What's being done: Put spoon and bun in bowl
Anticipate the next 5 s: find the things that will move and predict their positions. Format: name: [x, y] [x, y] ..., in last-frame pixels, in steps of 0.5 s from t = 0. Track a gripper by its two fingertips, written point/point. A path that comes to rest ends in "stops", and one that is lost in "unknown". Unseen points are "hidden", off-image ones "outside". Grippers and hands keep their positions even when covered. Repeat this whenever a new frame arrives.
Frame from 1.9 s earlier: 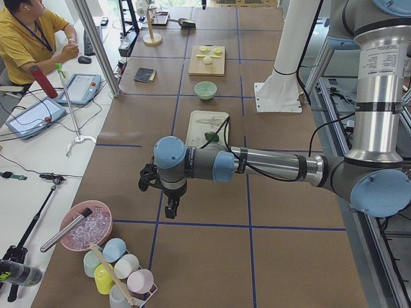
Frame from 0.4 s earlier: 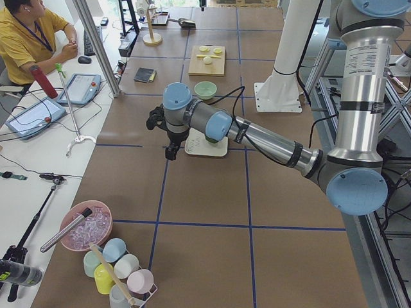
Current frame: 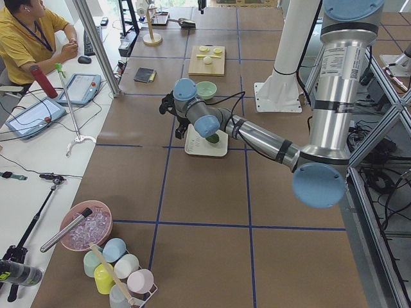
white spoon: hidden hidden hidden [207, 121] [209, 121] [212, 120] [209, 110] [204, 99] [199, 88] stops
left gripper: [178, 139]/[180, 136] [186, 134]/[187, 131] [194, 130]/[195, 127] [199, 127]/[201, 124] [201, 125]/[202, 122] [203, 122]/[204, 120] [201, 111]/[202, 109] [198, 98]/[198, 96] [194, 85]/[195, 83] [188, 89]/[189, 87] [183, 94]/[184, 91]
right gripper: [202, 14]/[202, 13] [202, 16]/[203, 14] [202, 17]/[203, 15] [202, 18]/[203, 16] [202, 18]/[203, 16] [202, 19]/[203, 17] [202, 19]/[202, 17] [201, 19]/[202, 17] [200, 19]/[201, 17] [200, 30]/[200, 28] [201, 43]/[201, 41]

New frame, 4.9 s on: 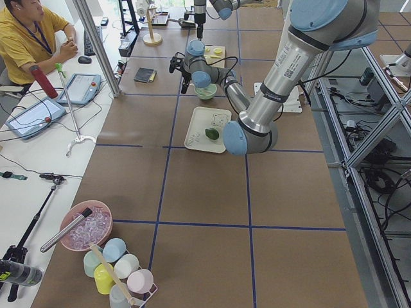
left gripper: [183, 94]/[184, 91] [182, 94]/[184, 92] [182, 94]/[184, 92] [182, 94]/[184, 92] [183, 94]/[184, 91] [184, 92]/[185, 90] [182, 93]/[183, 91] [178, 99]/[179, 96] [161, 125]/[162, 122] [142, 154]/[144, 150] [152, 175]/[153, 171]
right gripper: [200, 40]/[200, 38] [206, 58]/[207, 55] [207, 59]/[207, 57] [207, 61]/[207, 58] [207, 62]/[207, 59] [204, 69]/[205, 66] [205, 84]/[206, 81] [205, 87]/[206, 84] [198, 55]/[199, 53] [190, 22]/[191, 20] outside

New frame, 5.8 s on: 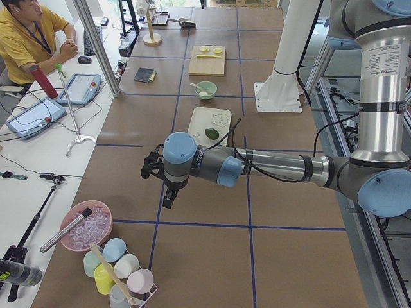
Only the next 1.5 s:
left gripper: [166, 208]/[168, 204] [172, 209]/[174, 205] [176, 210]/[178, 207] [175, 213]/[177, 209]

